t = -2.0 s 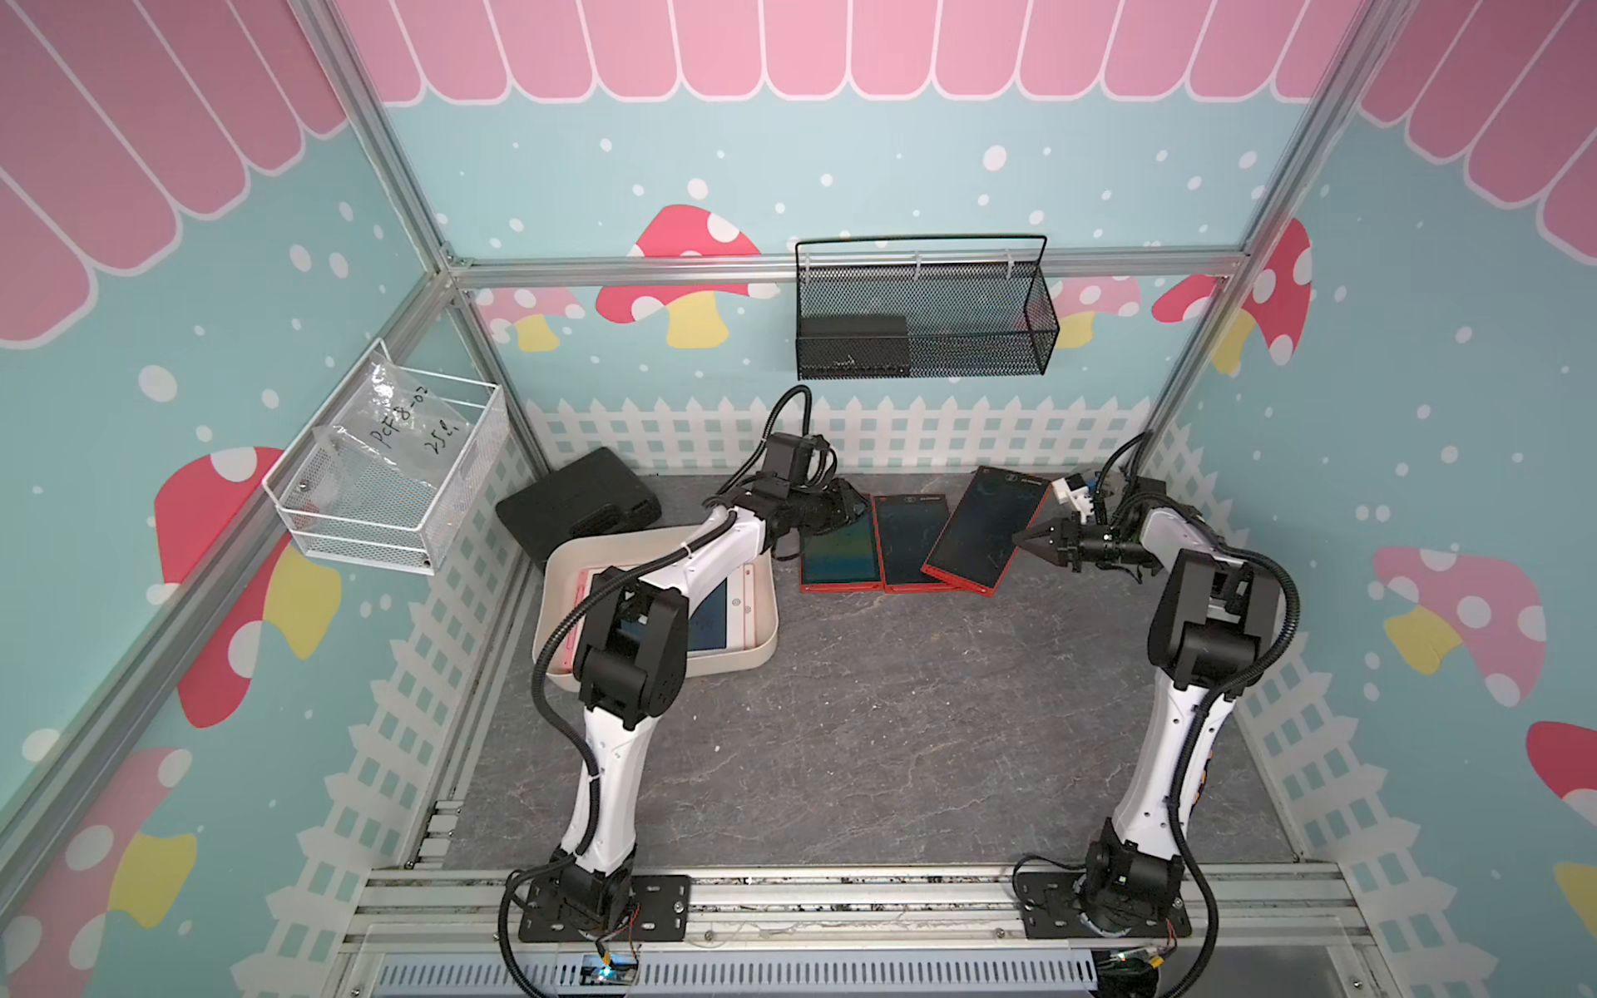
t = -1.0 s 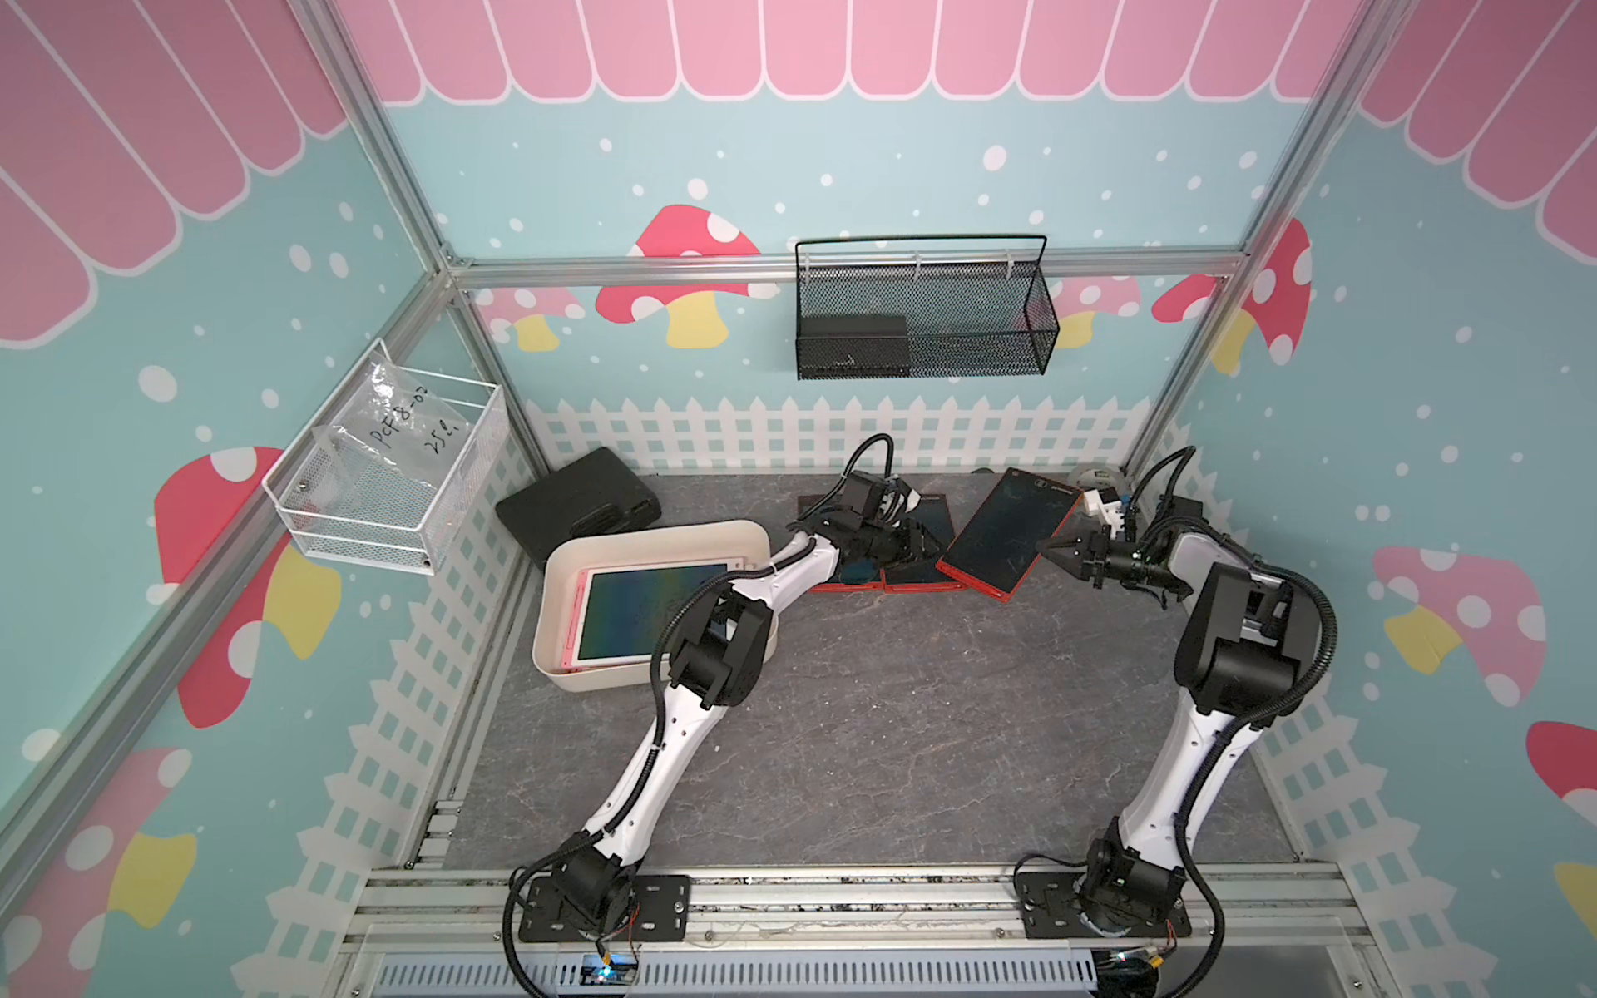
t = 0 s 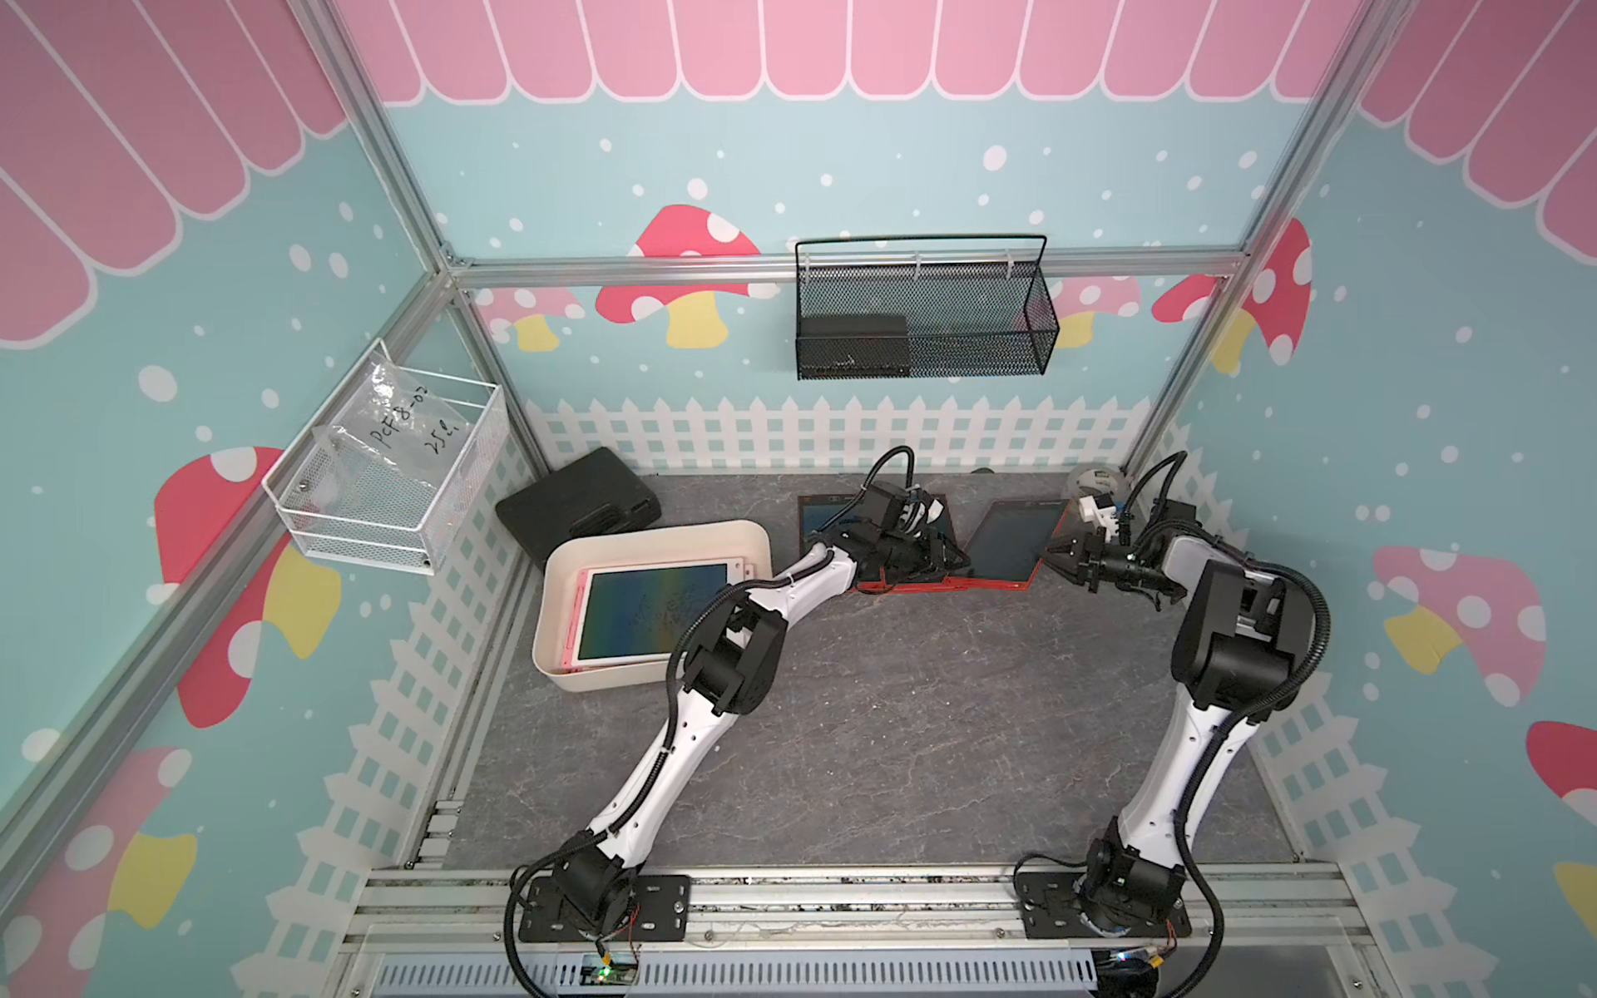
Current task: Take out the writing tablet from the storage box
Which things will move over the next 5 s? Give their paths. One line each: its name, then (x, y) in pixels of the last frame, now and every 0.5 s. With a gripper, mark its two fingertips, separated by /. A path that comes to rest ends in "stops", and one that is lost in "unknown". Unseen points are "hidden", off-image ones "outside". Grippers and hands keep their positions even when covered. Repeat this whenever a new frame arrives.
robot's left gripper: (957, 567)/(970, 562) (958, 572)/(970, 566) (968, 575)/(979, 569) (973, 581)/(984, 575) (950, 587)/(962, 580) (923, 550)/(935, 545) (818, 549)/(831, 542) (770, 542)/(783, 535) (760, 547)/(772, 539) (741, 544)/(754, 536) (644, 583)/(662, 569)
robot's right gripper: (1032, 549)/(1033, 554) (1029, 559)/(1030, 564) (1034, 550)/(1037, 558) (1036, 544)/(1041, 556) (1038, 533)/(1052, 548) (1046, 564)/(1063, 579) (1006, 606)/(1021, 622) (1001, 590)/(1014, 605) (1000, 579)/(1012, 593) (1000, 579)/(1011, 593) (967, 553)/(981, 564)

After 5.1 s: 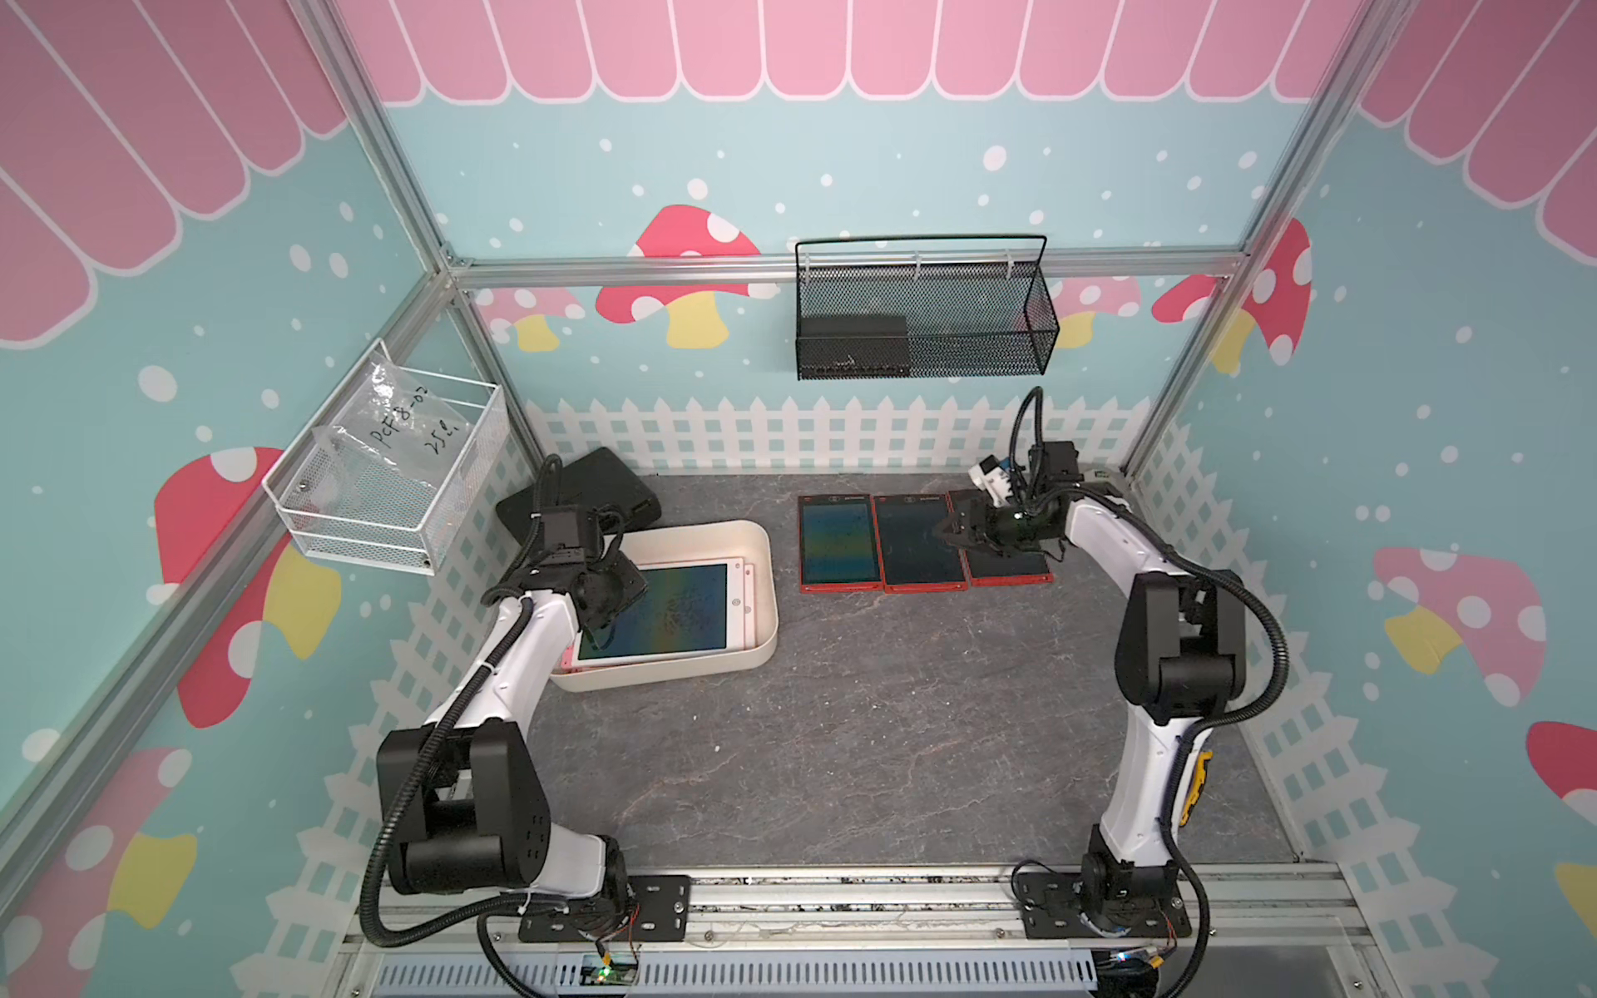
robot's left gripper: (618, 599)/(637, 583) (562, 633)/(581, 615) (558, 628)/(580, 614) (563, 632)/(588, 623) (568, 634)/(595, 626) (559, 632)/(586, 626) (572, 627)/(598, 621) (594, 622)/(618, 615) (560, 633)/(585, 626) stops
robot's right gripper: (934, 533)/(949, 543) (828, 537)/(844, 543) (798, 555)/(814, 561) (789, 590)/(805, 597) (786, 578)/(802, 584) (792, 569)/(807, 575) stops

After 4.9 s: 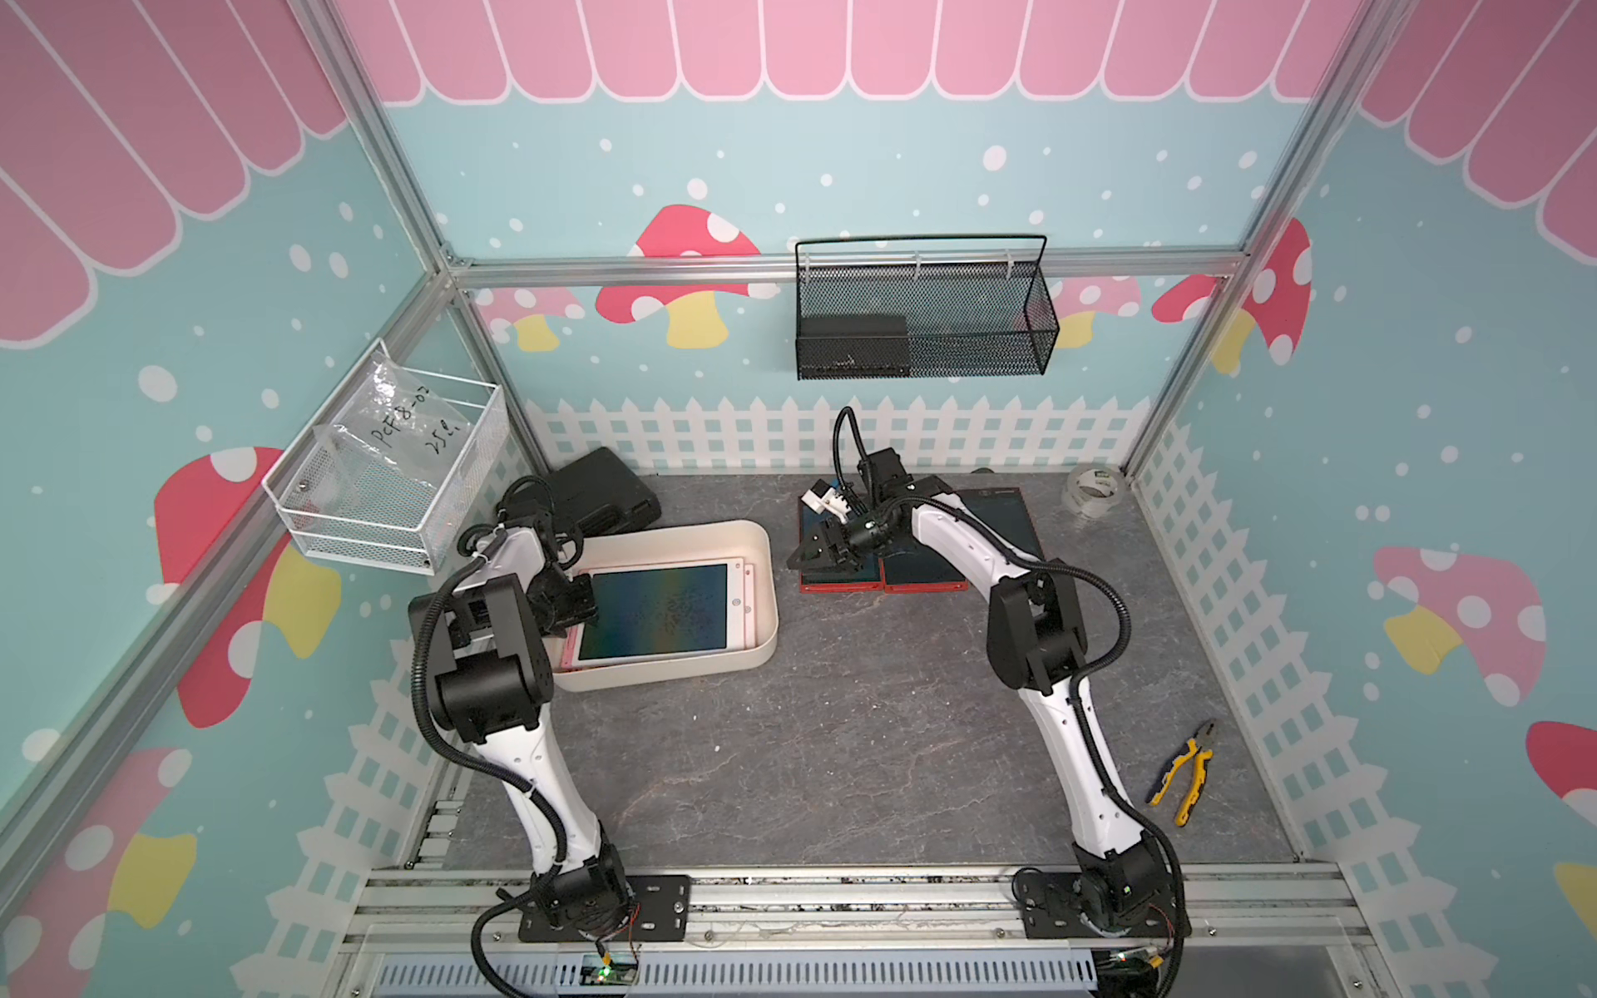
cream storage box: (656, 604) (674, 599) (691, 596) (699, 594) (699, 594) (691, 594) (689, 594) (689, 594) (684, 595) (671, 598) (660, 602)
pink and white writing tablet: (659, 611) (684, 601) (704, 596) (711, 596) (711, 596) (716, 596) (711, 594) (711, 589) (709, 578) (698, 570) (680, 568)
pink and white writing tablet: (656, 616) (679, 609) (699, 604) (706, 604) (706, 604) (701, 604) (699, 604) (699, 604) (694, 605) (681, 608) (670, 610)
robot's left gripper: (568, 635)/(594, 626) (598, 628)/(623, 622) (618, 624)/(640, 617) (624, 623)/(646, 616) (624, 623)/(645, 616) (629, 630)/(649, 622) (624, 619)/(643, 610) (624, 607)/(640, 597) (646, 584)/(654, 577) (653, 579)/(658, 575) (642, 576)/(642, 576)

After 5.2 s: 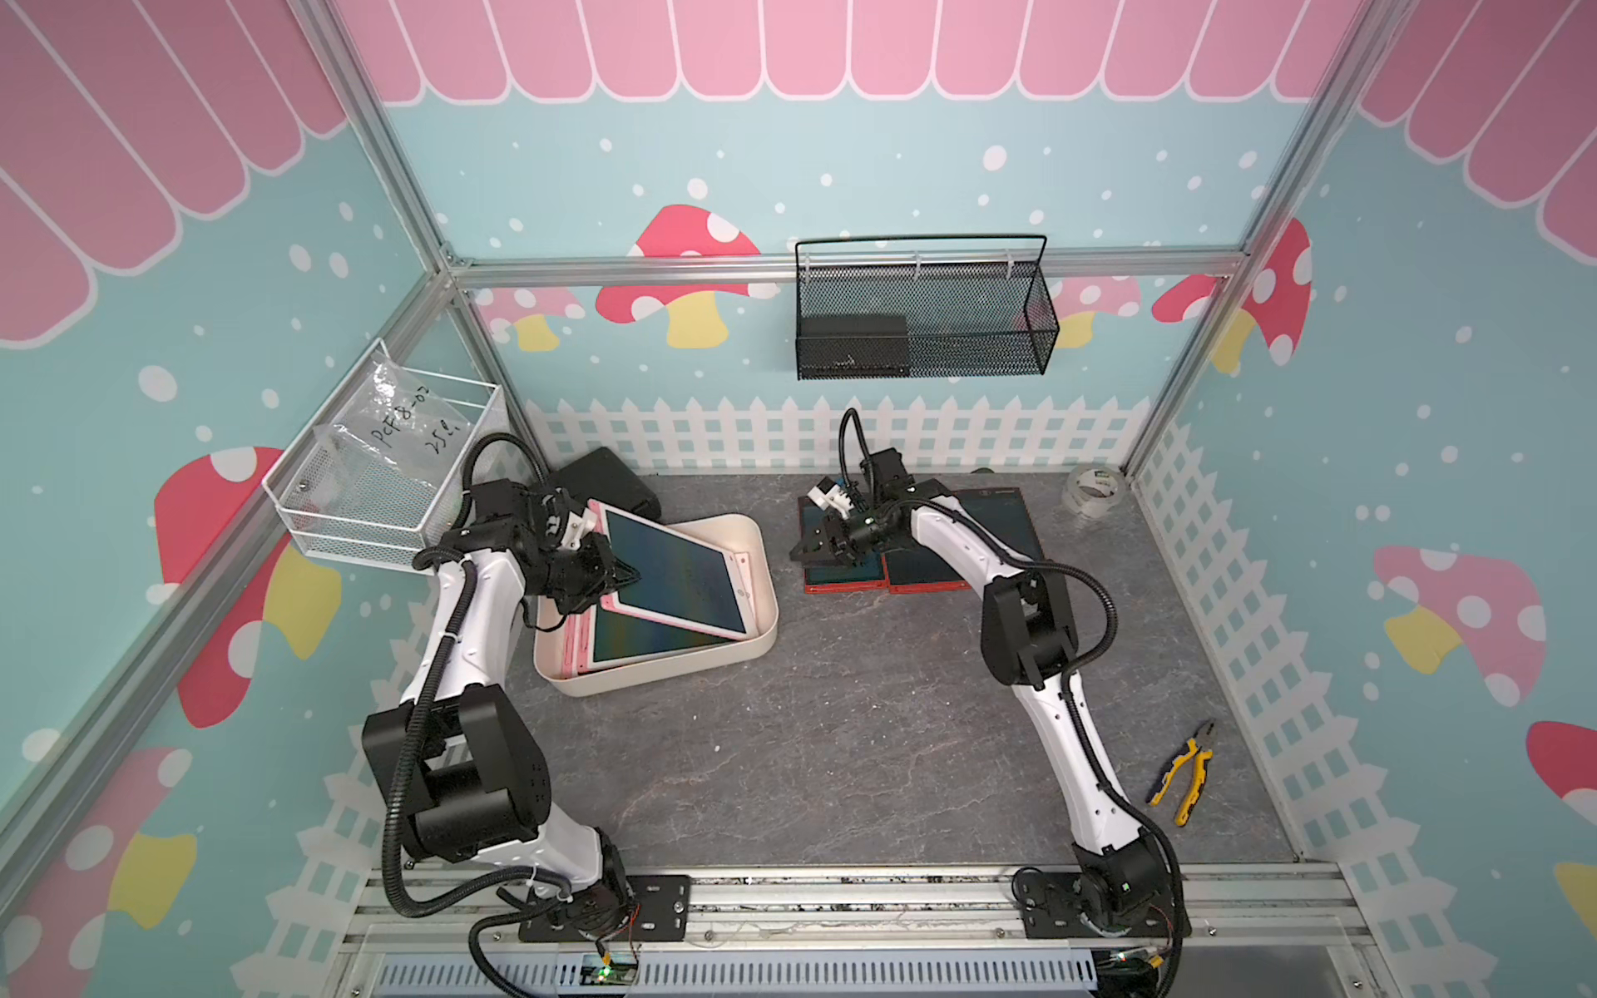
pink and white writing tablet: (671, 569) (649, 529) (699, 498) (720, 487) (734, 481) (746, 477) (750, 483) (755, 490) (760, 498) (771, 496) (797, 507)
robot's left gripper: (637, 577)/(637, 577) (621, 541)/(622, 540) (677, 507)/(678, 506) (718, 500)/(718, 499) (724, 496)/(725, 495) (737, 493)/(737, 492) (744, 496)/(745, 495) (745, 519)/(749, 511) (754, 535)/(760, 522) (755, 541)/(763, 528) (735, 542)/(745, 525)
robot's right gripper: (793, 556)/(804, 564) (820, 535)/(831, 544) (841, 564)/(847, 576) (841, 531)/(844, 544) (810, 521)/(813, 538) (807, 504)/(806, 523) (804, 495)/(803, 508) (802, 494)/(802, 500) (806, 498)/(806, 503) (814, 496)/(814, 500) (840, 505)/(840, 509)

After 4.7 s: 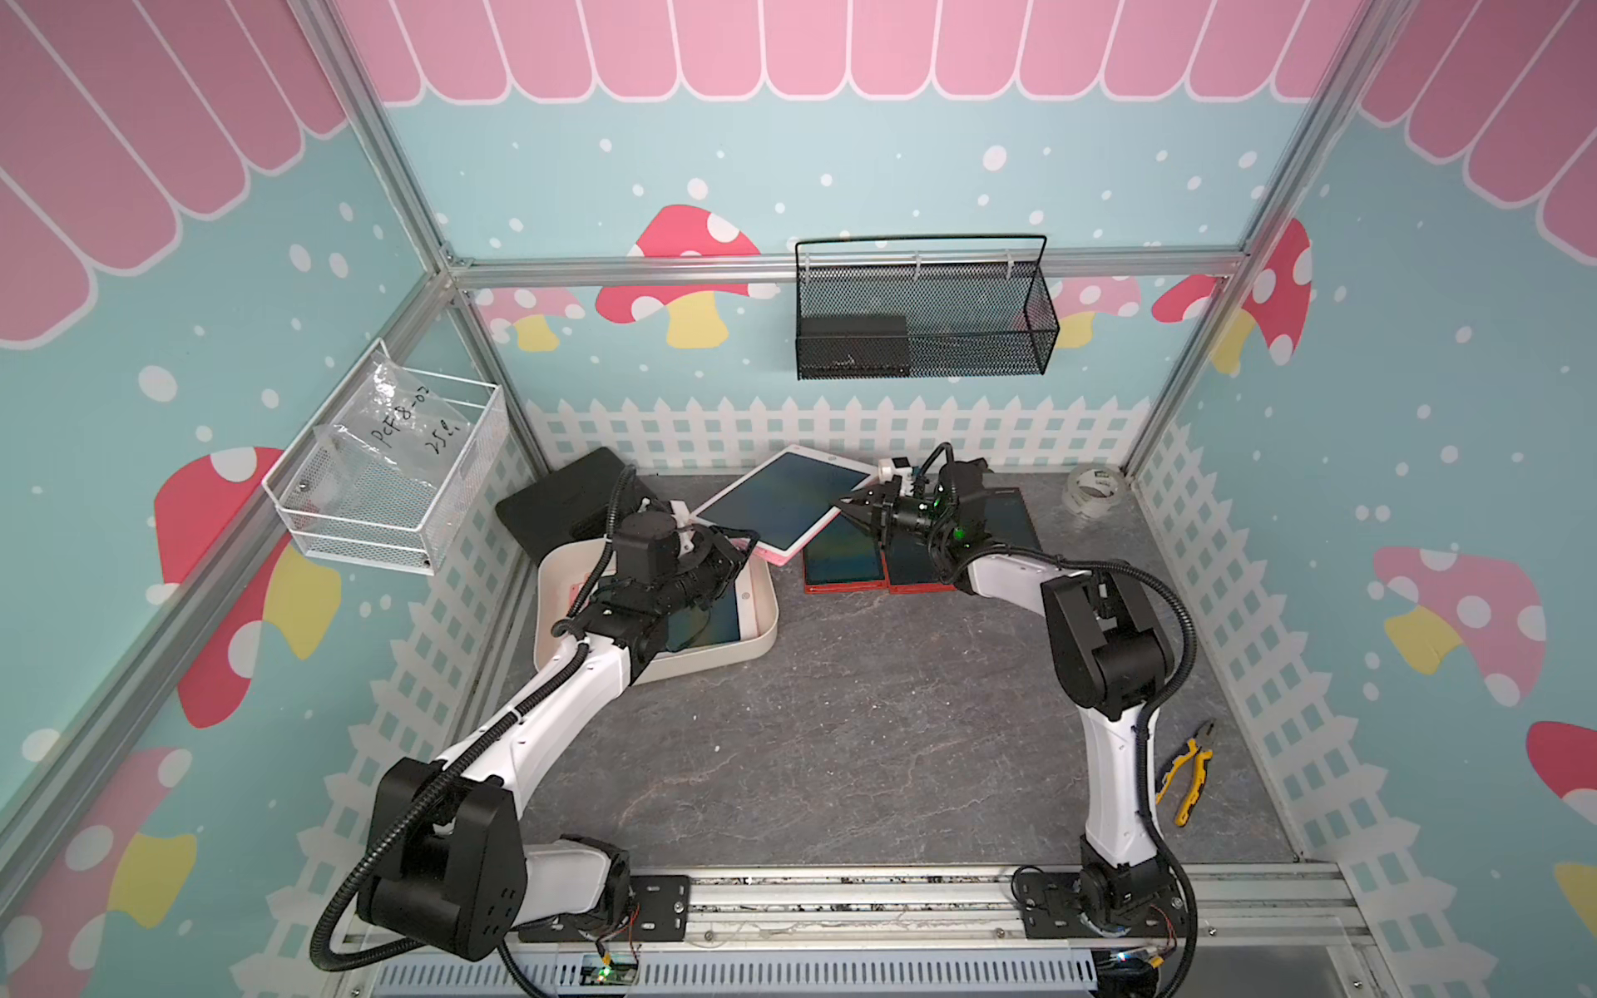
pink and white writing tablet: (783, 501) (810, 513) (829, 541) (871, 568) (878, 633) (868, 662) (858, 689) (853, 689) stops
robot's left gripper: (747, 551)/(757, 535) (709, 543)/(720, 526) (703, 561)/(716, 545) (692, 564)/(704, 549) (695, 559)/(707, 545) (684, 549)/(696, 536) (674, 549)/(686, 535) (667, 548)/(678, 535) (668, 554)/(678, 540) (634, 575)/(646, 559) (600, 604)/(619, 588)
robot's right gripper: (830, 498)/(830, 502) (852, 514)/(852, 518) (877, 528)/(877, 531) (919, 559)/(920, 562) (924, 620)/(925, 622) (913, 671)/(914, 673) (904, 672)/(906, 674) (900, 672)/(911, 683) (904, 670)/(922, 682) (892, 658)/(909, 669) (894, 571)/(915, 577)

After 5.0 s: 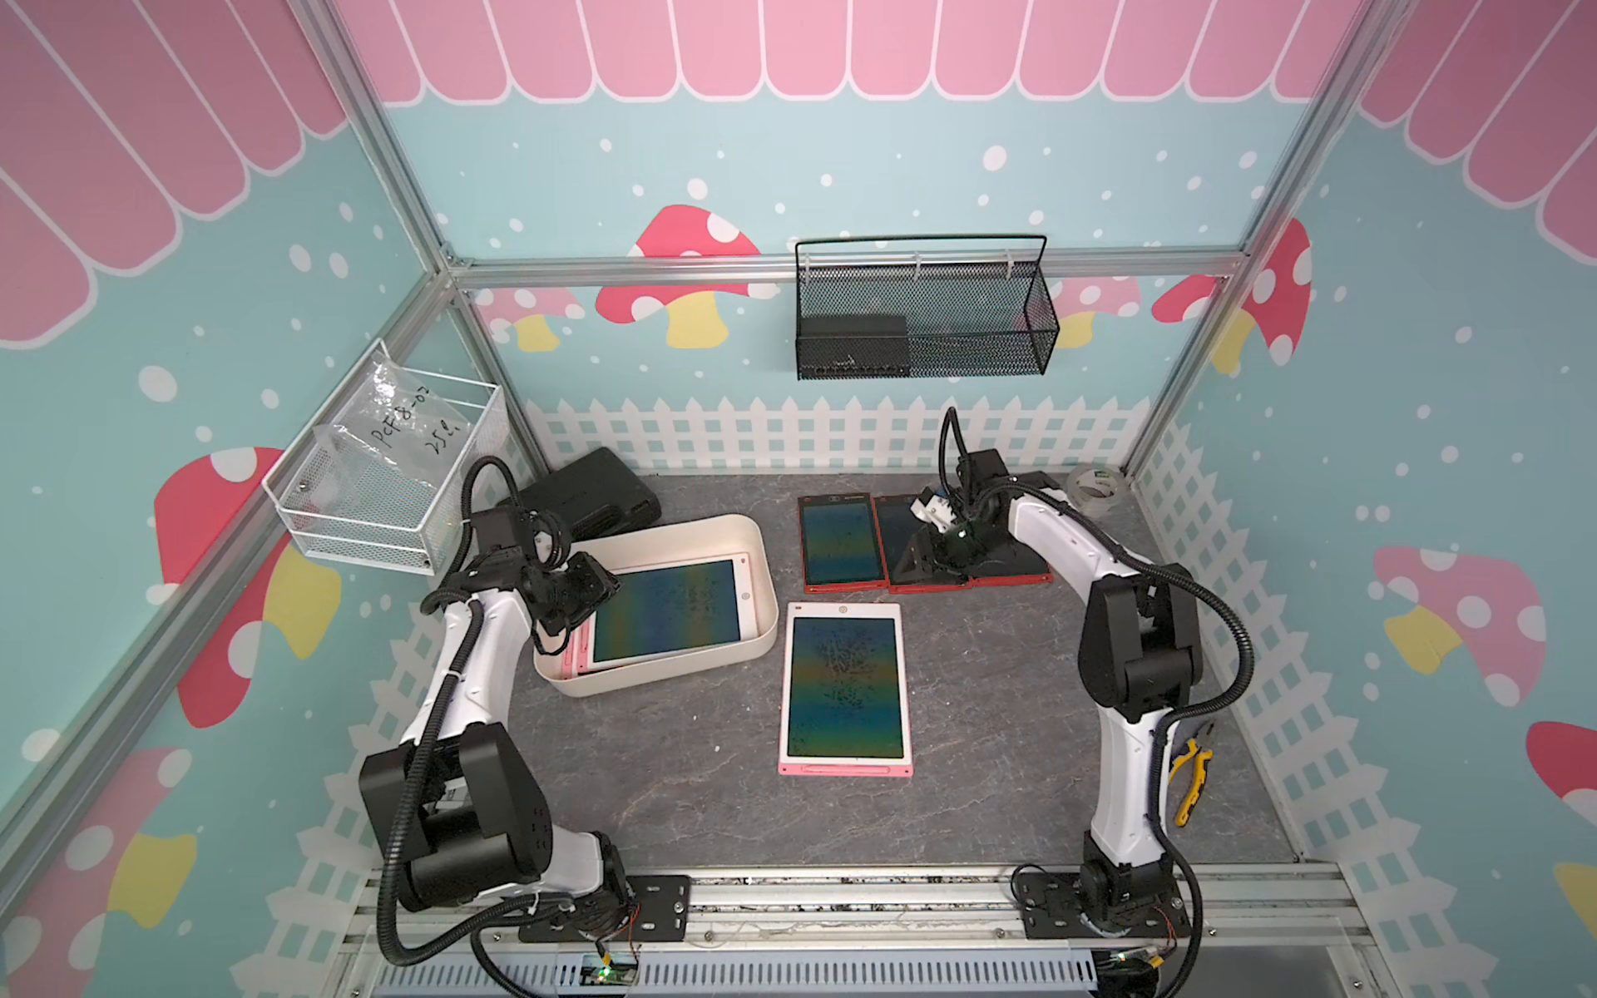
pink and white writing tablet: (666, 611) (666, 611) (666, 611) (666, 611) (666, 611) (666, 611) (670, 609) (681, 607) (692, 597) (698, 587) (700, 575)
robot's left gripper: (601, 599)/(619, 583) (596, 636)/(619, 624) (587, 637)/(614, 627) (572, 636)/(600, 627) (574, 633)/(601, 624) (580, 627)/(606, 618) (584, 627)/(610, 618) (596, 632)/(620, 622) (610, 619)/(630, 608) (610, 592)/(627, 583) (614, 573)/(628, 565)
robot's right gripper: (896, 577)/(917, 583) (821, 555)/(842, 560) (796, 563)/(815, 569) (789, 567)/(807, 574) (786, 568)/(804, 576) (774, 573)/(791, 582) (764, 577)/(779, 586) (756, 584)/(771, 594) (767, 576)/(781, 586) stops

